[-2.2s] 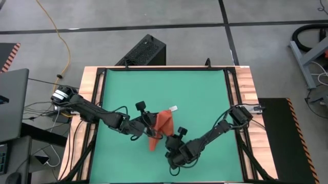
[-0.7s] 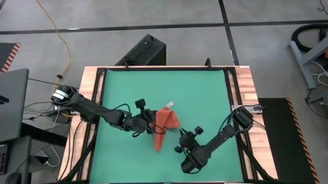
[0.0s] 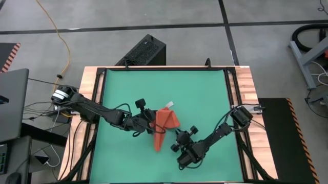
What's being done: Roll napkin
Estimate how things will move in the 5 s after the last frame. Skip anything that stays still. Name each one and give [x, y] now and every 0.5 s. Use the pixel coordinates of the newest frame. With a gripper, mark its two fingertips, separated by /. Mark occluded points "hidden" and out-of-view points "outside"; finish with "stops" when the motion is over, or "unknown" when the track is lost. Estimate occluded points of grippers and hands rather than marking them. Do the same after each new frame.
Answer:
orange napkin: [164, 125] [164, 125] [164, 124] [163, 123] [161, 121] [159, 119] [155, 116] [154, 117] [154, 120] [146, 122] [152, 123]
robot's left gripper: [158, 110]/[158, 110] [158, 110]/[158, 110] [158, 110]/[158, 110] [158, 110]/[158, 110] [154, 107]/[154, 107] [154, 107]/[154, 107] [152, 106]/[152, 106] [144, 107]/[144, 107] stops
robot's right gripper: [175, 130]/[177, 129] [174, 127]/[176, 126] [173, 124]/[175, 122] [174, 123]/[176, 121] [174, 121]/[176, 119] [171, 121]/[173, 120] [167, 118]/[168, 117] [169, 115]/[171, 114] [174, 111]/[176, 109] [181, 110]/[181, 110] [162, 131]/[167, 125]

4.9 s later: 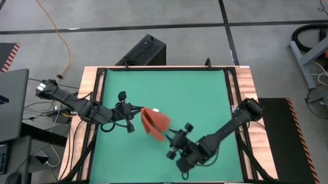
orange napkin: [154, 122] [144, 125] [154, 118] [151, 118] [152, 117] [155, 116] [158, 116] [158, 116] [159, 118] [161, 122] [160, 124]
robot's left gripper: [144, 107]/[144, 107] [145, 109]/[145, 109] [147, 102]/[147, 102] [149, 102]/[149, 102] [149, 102]/[149, 102] [149, 99]/[149, 99] [155, 101]/[155, 101] [155, 102]/[155, 102] [156, 105]/[156, 105] [157, 109]/[157, 109] [156, 116]/[156, 116]
robot's right gripper: [165, 133]/[169, 128] [158, 133]/[163, 126] [155, 135]/[159, 128] [158, 127]/[162, 122] [156, 126]/[160, 120] [154, 125]/[158, 120] [153, 125]/[158, 120] [152, 128]/[155, 122] [156, 130]/[160, 124] [160, 125]/[163, 120] [161, 118]/[165, 114]

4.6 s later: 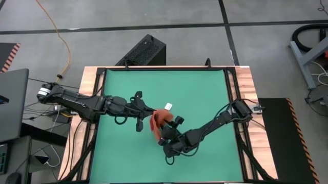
orange napkin: [161, 122] [159, 124] [158, 125] [158, 126] [159, 127] [159, 128] [159, 129] [159, 128] [158, 125] [159, 122] [162, 120]
robot's left gripper: [157, 111]/[157, 111] [156, 116]/[156, 116] [156, 115]/[156, 115] [156, 115]/[156, 115] [154, 123]/[154, 123] [155, 120]/[155, 120] stops
robot's right gripper: [160, 123]/[164, 118] [161, 119]/[165, 114] [162, 125]/[165, 121] [161, 127]/[164, 123] [164, 118]/[168, 114] [173, 121]/[177, 117] [167, 133]/[171, 129] [161, 134]/[165, 131] [161, 127]/[164, 125] [163, 126]/[164, 126] [174, 125]/[174, 125]

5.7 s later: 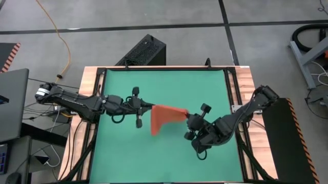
orange napkin: [167, 117] [169, 103] [168, 85] [161, 80] [158, 97] [156, 114] [154, 121] [154, 123] stops
robot's left gripper: [155, 105]/[155, 105] [158, 90]/[158, 90] [156, 71]/[156, 71] [148, 66]/[148, 66] [147, 89]/[147, 89] [142, 125]/[142, 125] [135, 133]/[135, 133] [135, 130]/[135, 130] [138, 134]/[138, 134] [139, 135]/[139, 135] [140, 137]/[140, 137]
robot's right gripper: [185, 113]/[185, 113] [187, 98]/[187, 98] [185, 72]/[185, 72] [174, 76]/[174, 76] [166, 104]/[166, 104] [166, 128]/[166, 128] [168, 145]/[168, 143] [165, 147]/[165, 143] [155, 145]/[155, 141] [154, 145]/[154, 138] [155, 138]/[156, 137]

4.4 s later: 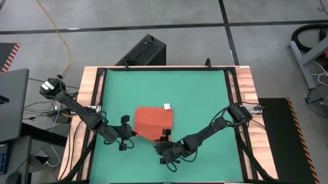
orange napkin: [153, 124] [153, 124] [152, 125] [154, 127] [155, 128] [155, 128] [155, 128] [156, 128] [154, 129] [152, 131] [153, 132]
robot's left gripper: [138, 135]/[138, 135] [140, 136]/[140, 136] [136, 137]/[135, 139] [135, 130]/[134, 132] [136, 131]/[135, 133] [137, 130]/[137, 131] [140, 131]/[139, 132] [140, 129]/[140, 130] [142, 132]/[142, 132] [135, 138]/[135, 138] [137, 147]/[137, 147]
robot's right gripper: [154, 146]/[154, 140] [154, 140]/[155, 135] [156, 138]/[156, 138] [160, 141]/[160, 141] [161, 143]/[161, 143] [161, 143]/[161, 143] [161, 143]/[161, 143] [161, 143]/[161, 143] [161, 143]/[161, 143] [162, 143]/[162, 142] [163, 141]/[163, 140]

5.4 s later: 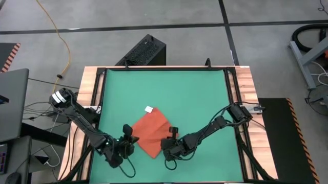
orange napkin: [153, 132] [154, 132] [155, 134] [155, 134] [156, 134] [158, 136] [159, 138] stops
robot's left gripper: [140, 139]/[140, 139] [138, 140]/[138, 140] [139, 141]/[139, 141] [142, 142]/[142, 142] [143, 142]/[143, 142] [143, 139]/[143, 139] [138, 145]/[138, 145] [136, 144]/[136, 144] [137, 139]/[136, 144] [137, 137]/[137, 142] [138, 137]/[138, 138]
robot's right gripper: [164, 141]/[164, 141] [163, 141]/[164, 140] [164, 155]/[163, 150] [158, 160]/[156, 156] [157, 158]/[156, 154] [161, 160]/[161, 159] stops

